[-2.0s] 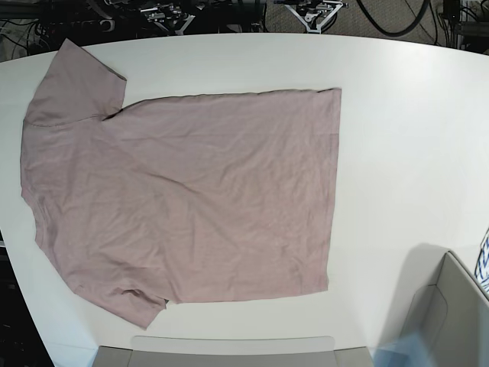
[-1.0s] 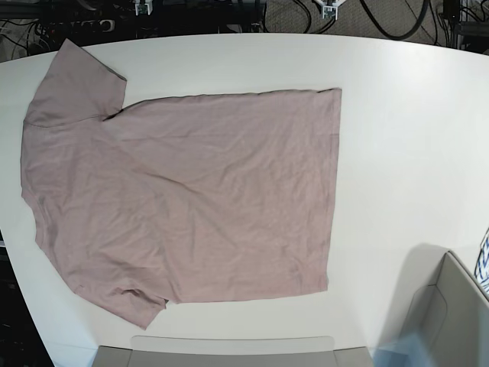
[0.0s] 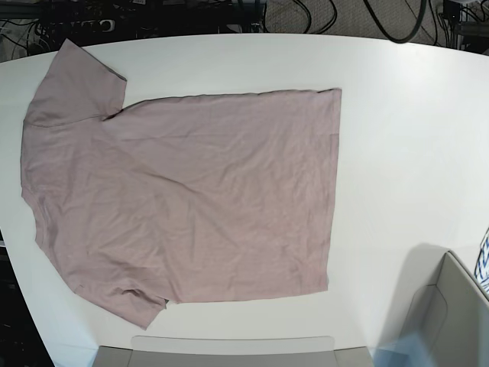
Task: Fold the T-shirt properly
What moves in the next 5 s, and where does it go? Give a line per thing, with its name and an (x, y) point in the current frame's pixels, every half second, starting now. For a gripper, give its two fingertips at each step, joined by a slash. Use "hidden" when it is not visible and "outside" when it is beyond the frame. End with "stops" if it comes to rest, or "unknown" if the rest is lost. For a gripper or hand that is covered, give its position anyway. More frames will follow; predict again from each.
robot's left gripper: outside outside (352, 33)/(347, 32) (350, 65)/(345, 64) (350, 72)/(345, 71) (350, 76)/(345, 76) (348, 80)/(342, 79) (341, 100)/(331, 103) (340, 96)/(331, 100) (326, 102)/(320, 104) (336, 99)/(335, 99)
robot's right gripper: outside outside (76, 29)/(76, 29) (37, 51)/(27, 47) (19, 74)/(8, 69) (44, 90)/(36, 83) (54, 106)/(48, 98) (61, 104)/(54, 97) (61, 104)/(54, 97) (61, 101)/(57, 97) (70, 103)/(70, 102)

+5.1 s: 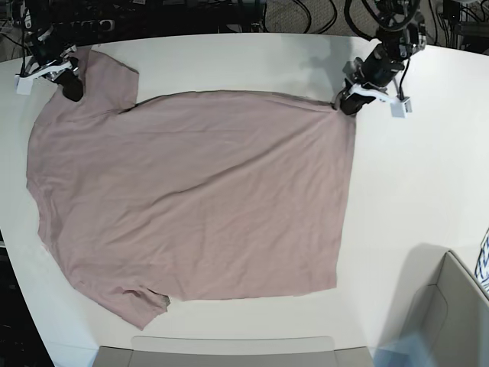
dusty pink T-shirt: (184, 187) (215, 170) (230, 171) (234, 183) (237, 194) (235, 197) (235, 199) (235, 200) (235, 200) (234, 200) (238, 187)
robot's left gripper: (348, 94)/(347, 95) (399, 63)/(399, 63) (403, 77)/(402, 78) (414, 105)/(414, 105) (416, 138)/(416, 138) (405, 156)/(404, 156) (400, 156)/(399, 157) (410, 162)/(402, 168) (403, 160)/(403, 160) (363, 146)/(363, 146) (372, 114)/(372, 114)
robot's right gripper: (79, 101)/(78, 101) (98, 82)/(97, 82) (80, 108)/(80, 108) (96, 130)/(96, 130) (103, 154)/(103, 154) (106, 175)/(106, 175) (107, 187)/(107, 187) (106, 193)/(89, 196) (85, 193)/(72, 196) (97, 154)/(97, 154) (101, 136)/(101, 136)

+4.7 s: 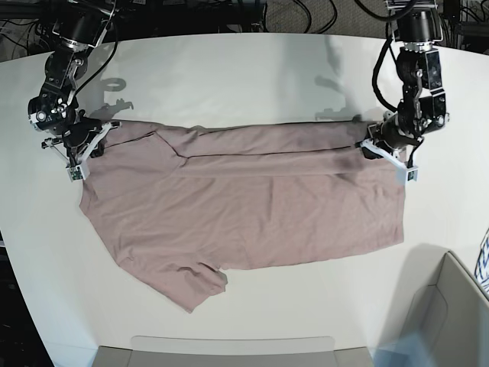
dusty pink T-shirt: (234, 200) (240, 179) (240, 155) (237, 138) (237, 131) (237, 130) (236, 128) (233, 125) stops
robot's left gripper: (363, 134)/(363, 134) (374, 102)/(374, 102) (374, 67)/(373, 67) (368, 54)/(368, 54) (390, 67)/(390, 67) (404, 113)/(404, 113) (400, 110)/(400, 110) (397, 106)/(397, 106) (397, 106)/(396, 106) (397, 106)/(396, 106) (406, 187)/(393, 186)
robot's right gripper: (98, 152)/(98, 152) (103, 121)/(102, 121) (87, 95)/(87, 95) (73, 91)/(73, 91) (56, 138)/(56, 138) (114, 207)/(114, 207) (131, 186)/(131, 186) (106, 184)/(100, 187) (123, 228)/(107, 237) (140, 212)/(124, 220) (145, 212)/(130, 219)

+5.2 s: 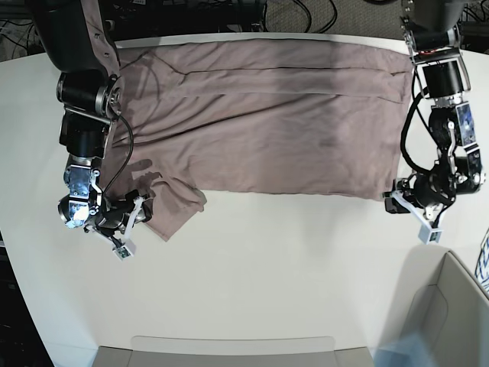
dusty pink T-shirt: (231, 124) (231, 124) (231, 124) (232, 125) (232, 131) (232, 137) (234, 132) (239, 116) (238, 107) (237, 102) (240, 99)
robot's left gripper: (399, 196)/(387, 195) (399, 185)/(388, 186) (388, 184)/(377, 185) (379, 179)/(378, 179) (394, 187)/(393, 187) (402, 191)/(401, 191) (412, 172)/(411, 172) (414, 139)/(413, 139) (419, 122)/(418, 122) (423, 107)/(421, 107) (426, 91)/(425, 90)
robot's right gripper: (146, 211)/(130, 218) (146, 211)/(131, 218) (149, 211)/(133, 218) (147, 217)/(147, 217) (144, 252)/(144, 252) (138, 263)/(137, 263) (118, 227)/(118, 227) (109, 184)/(108, 185) (90, 153)/(89, 154) (75, 135)/(75, 135) (82, 109)/(81, 109)

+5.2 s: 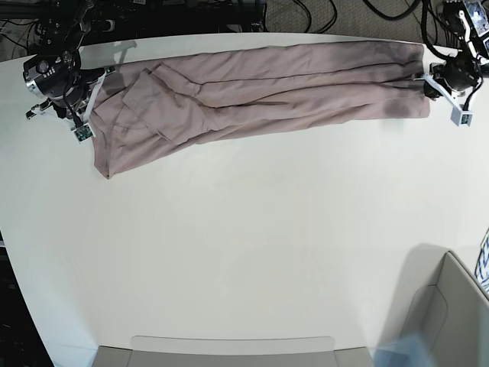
dusty pink T-shirt: (241, 97) (241, 97) (241, 97) (242, 97) (242, 98) (242, 98) (256, 110) (266, 117) (267, 116) (249, 114) (236, 114)
robot's left gripper: (426, 89)/(425, 89) (432, 88)/(421, 87) (442, 91)/(423, 88) (424, 80)/(408, 77) (385, 87)/(383, 87) (397, 82)/(395, 81) (424, 134)/(423, 134) (438, 138)/(437, 138) (438, 164)/(437, 164) (368, 160)/(366, 160) (319, 153)/(317, 154)
robot's right gripper: (82, 109)/(81, 110) (88, 107)/(76, 112) (90, 105)/(75, 112) (94, 104)/(79, 112) (93, 105)/(78, 112) (93, 105)/(78, 112) (94, 106)/(79, 113) (98, 105)/(83, 112) (100, 109)/(85, 116) (100, 108)/(84, 114) (100, 105)/(85, 111)

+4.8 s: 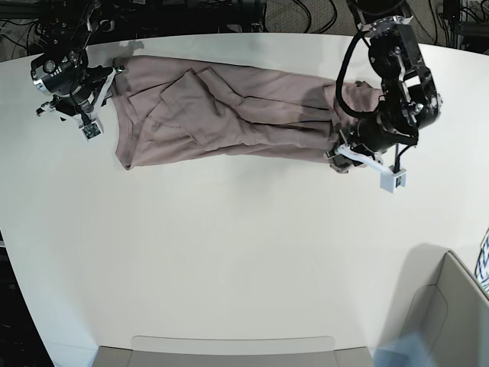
robot's left gripper: (334, 156)/(333, 157) (295, 152)/(293, 152) (269, 151)/(267, 151) (254, 139)/(236, 136) (283, 111)/(273, 108) (294, 91)/(267, 86) (300, 102)/(274, 98) (296, 103)/(286, 101) (294, 100)/(287, 98) (297, 100)/(285, 98) (297, 107)/(283, 105)
robot's right gripper: (100, 104)/(85, 111) (100, 105)/(85, 111) (107, 104)/(92, 111) (110, 103)/(95, 110) (112, 96)/(97, 103) (113, 100)/(98, 107) stops

